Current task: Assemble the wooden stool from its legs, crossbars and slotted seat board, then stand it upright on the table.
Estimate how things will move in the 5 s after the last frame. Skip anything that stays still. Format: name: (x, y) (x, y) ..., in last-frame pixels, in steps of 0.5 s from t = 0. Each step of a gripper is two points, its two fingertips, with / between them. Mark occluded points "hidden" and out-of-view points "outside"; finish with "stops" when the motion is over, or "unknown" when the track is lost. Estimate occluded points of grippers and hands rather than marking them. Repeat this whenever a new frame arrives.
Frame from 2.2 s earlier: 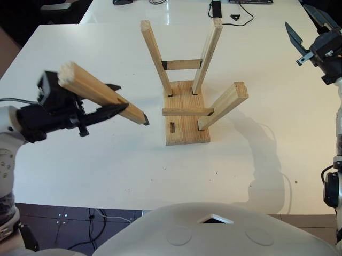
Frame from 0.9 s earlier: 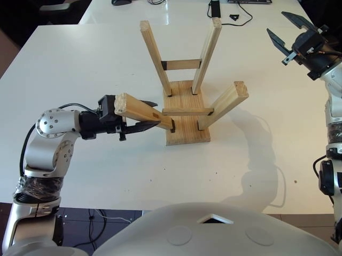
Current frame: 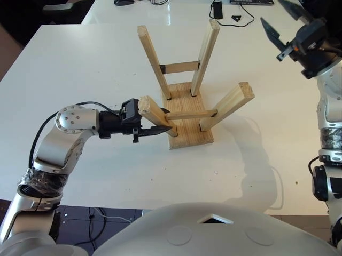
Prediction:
wooden stool leg: (158, 116) (165, 108) (166, 104) (167, 104) (168, 103) (170, 103) (172, 102) (175, 106) (178, 113) (181, 120) (180, 121)
wooden stool: (189, 94) (190, 86) (189, 83) (188, 83) (189, 83) (190, 82) (192, 81) (194, 84) (195, 90) (196, 95) (195, 97)
left gripper: (170, 111)/(173, 127) (174, 103)/(178, 117) (176, 99)/(181, 113) (176, 99)/(180, 113) (177, 99)/(181, 113) (179, 98)/(184, 112) (181, 97)/(186, 111) (183, 102)/(189, 117) (185, 110)/(192, 128) (187, 119)/(194, 139) (173, 102)/(183, 121)
right gripper: (261, 17)/(276, 0) (240, 0)/(258, 0) (178, 73)/(188, 61) (176, 81)/(185, 70) (190, 83)/(200, 73) (215, 80)/(229, 71) (240, 77)/(257, 70) (246, 73)/(265, 67) (240, 69)/(258, 64) (234, 65)/(251, 60) (239, 121)/(245, 111)

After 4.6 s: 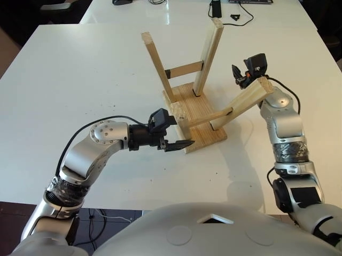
wooden stool leg: (181, 121) (180, 122) (200, 134) (205, 137) (205, 137) (217, 131) (232, 124) (239, 132) (239, 96) (227, 80) (222, 91)
wooden stool: (196, 97) (195, 97) (181, 106) (178, 108) (178, 108) (184, 107) (191, 107) (193, 113) (198, 104) (197, 107) (190, 116)
left gripper: (187, 121)/(195, 141) (170, 97)/(179, 116) (179, 112)/(189, 131) (158, 112)/(169, 128) (127, 105)/(141, 118) (129, 112)/(141, 124) (139, 122)/(148, 135) (141, 129)/(149, 141) (141, 126)/(149, 139) (138, 117)/(148, 132) (133, 130)/(139, 146)
right gripper: (232, 65)/(250, 59) (240, 136)/(243, 125) (227, 140)/(229, 129) (225, 140)/(228, 129) (227, 142)/(230, 131) (228, 140)/(232, 129) (228, 138)/(233, 127) (229, 148)/(234, 137) (241, 139)/(242, 126) (246, 128)/(250, 114) (242, 141)/(243, 126)

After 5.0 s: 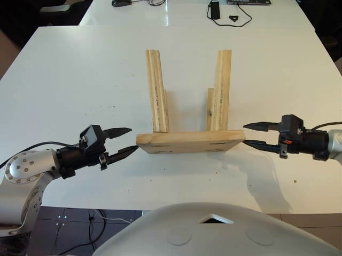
wooden stool leg: (222, 91) (227, 98) (226, 98) (229, 101) (227, 100) (236, 88) (234, 55) hidden hidden (209, 43) (212, 42)
wooden stool: (190, 116) (192, 121) (192, 121) (193, 122) (193, 123) (201, 118) (204, 91) (204, 52) (198, 40) (187, 44) (191, 42)
left gripper: (133, 130)/(139, 146) (133, 143)/(138, 157) (147, 141)/(153, 161) (153, 141)/(159, 160) (156, 148)/(160, 157) (156, 153)/(160, 165) (151, 144)/(158, 155) (145, 91)/(151, 89) (142, 55)/(146, 44) (141, 45)/(144, 34) (119, 44)/(125, 27)
right gripper: (242, 141)/(243, 126) (241, 153)/(238, 138) (230, 162)/(229, 142) (220, 169)/(220, 149) (220, 161)/(221, 151) (236, 163)/(241, 151) (258, 128)/(266, 119) (267, 71)/(266, 77) (253, 43)/(248, 57) (230, 32)/(231, 47) (245, 23)/(246, 41)

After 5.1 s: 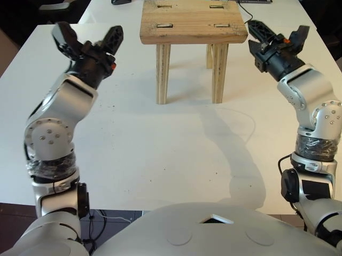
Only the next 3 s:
left gripper: (114, 44)/(121, 26) (108, 86)/(129, 86) (116, 90)/(137, 90) (125, 94)/(144, 95) (131, 96)/(150, 97) (134, 93)/(152, 95) (135, 92)/(154, 94)
right gripper: (248, 21)/(248, 40) (260, 68)/(277, 70) (251, 78)/(268, 78) (242, 87)/(259, 86) (237, 88)/(254, 87) (237, 79)/(255, 76) (238, 73)/(255, 70)

